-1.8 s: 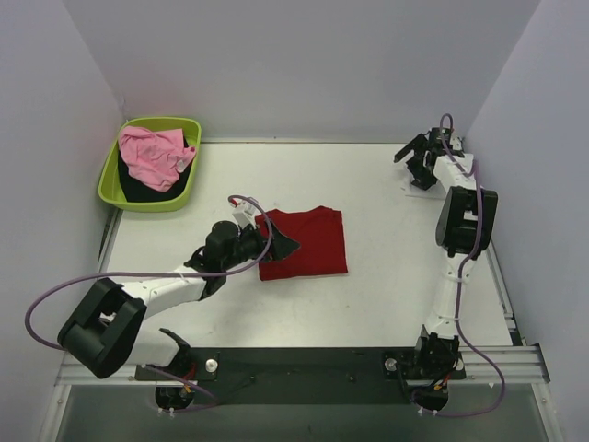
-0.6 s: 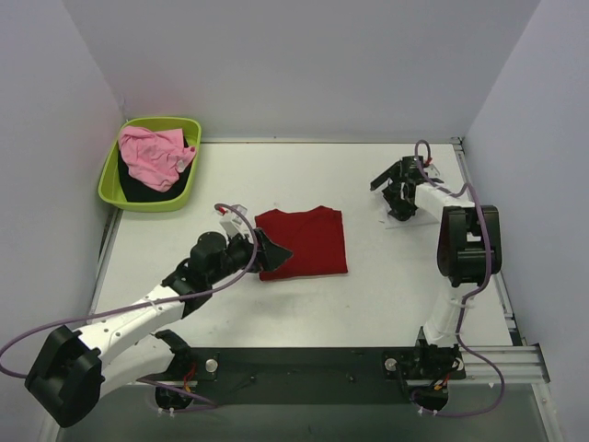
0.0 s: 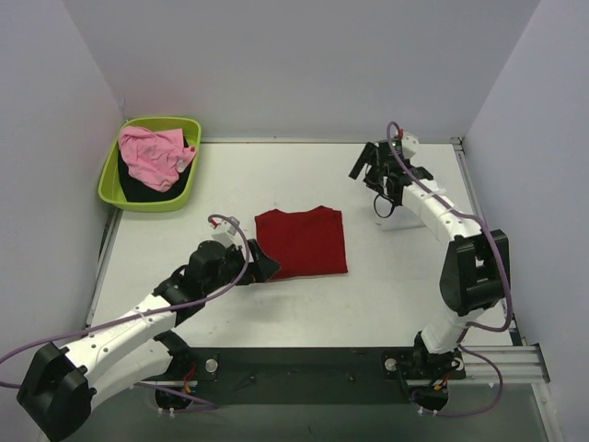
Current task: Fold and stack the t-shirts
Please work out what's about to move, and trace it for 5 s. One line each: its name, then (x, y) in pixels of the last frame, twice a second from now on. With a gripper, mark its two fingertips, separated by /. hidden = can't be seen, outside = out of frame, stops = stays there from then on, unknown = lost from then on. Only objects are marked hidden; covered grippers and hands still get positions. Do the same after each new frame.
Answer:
robot's left gripper: (256, 267)/(279, 265) (243, 287)/(269, 281) (257, 280)/(282, 273) (258, 275)/(284, 267) (259, 270)/(281, 261) (263, 270)/(277, 263) (272, 267)/(272, 267) (266, 275)/(266, 275) stops
robot's right gripper: (354, 175)/(380, 187) (336, 195)/(365, 201) (331, 205)/(360, 209) (329, 205)/(358, 210) (328, 210)/(357, 214) (324, 211)/(352, 215) (322, 214)/(350, 219) (317, 225)/(343, 229) (319, 224)/(335, 227) (323, 229)/(325, 229) (325, 230)/(325, 230)

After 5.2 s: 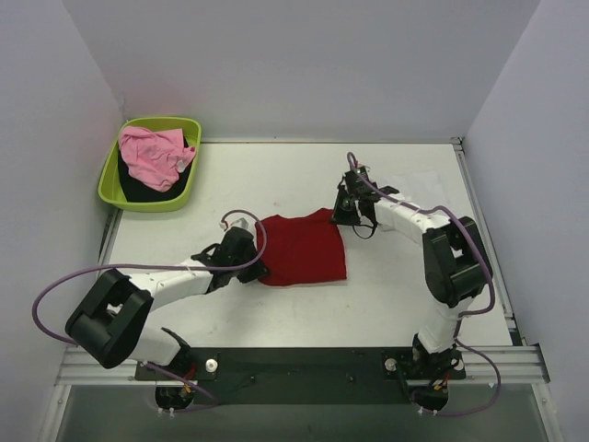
folded red t-shirt: (301, 249) (333, 217) (360, 203) (386, 192) (406, 190) (413, 194) stops
robot's left gripper: (267, 272)/(267, 272) (296, 233)/(297, 233) (334, 203)/(334, 203) (358, 202)/(358, 202) (373, 206)/(373, 206) (385, 208)/(385, 208) (390, 214)/(390, 214) (381, 217)/(389, 216) (368, 217)/(389, 214) (327, 223)/(350, 219) (280, 242)/(305, 238)
robot's right gripper: (330, 220)/(331, 220) (360, 185)/(360, 185) (395, 156)/(395, 156) (418, 150)/(418, 151) (431, 159)/(431, 159) (432, 158)/(433, 158) (434, 161)/(435, 161) (437, 159)/(438, 159) (433, 150)/(450, 160) (390, 153)/(419, 163) (391, 163)/(418, 175)

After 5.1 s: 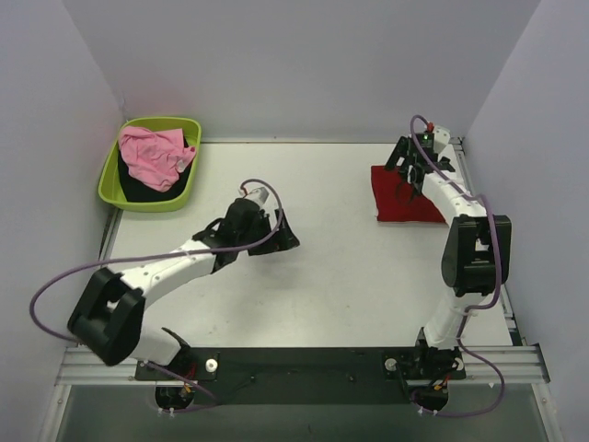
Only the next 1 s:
robot's left gripper: (273, 246)/(298, 241) (225, 252)/(254, 248) (207, 256)/(236, 252)
robot's right gripper: (391, 167)/(417, 179) (351, 214)/(381, 219) (350, 232)/(383, 232)

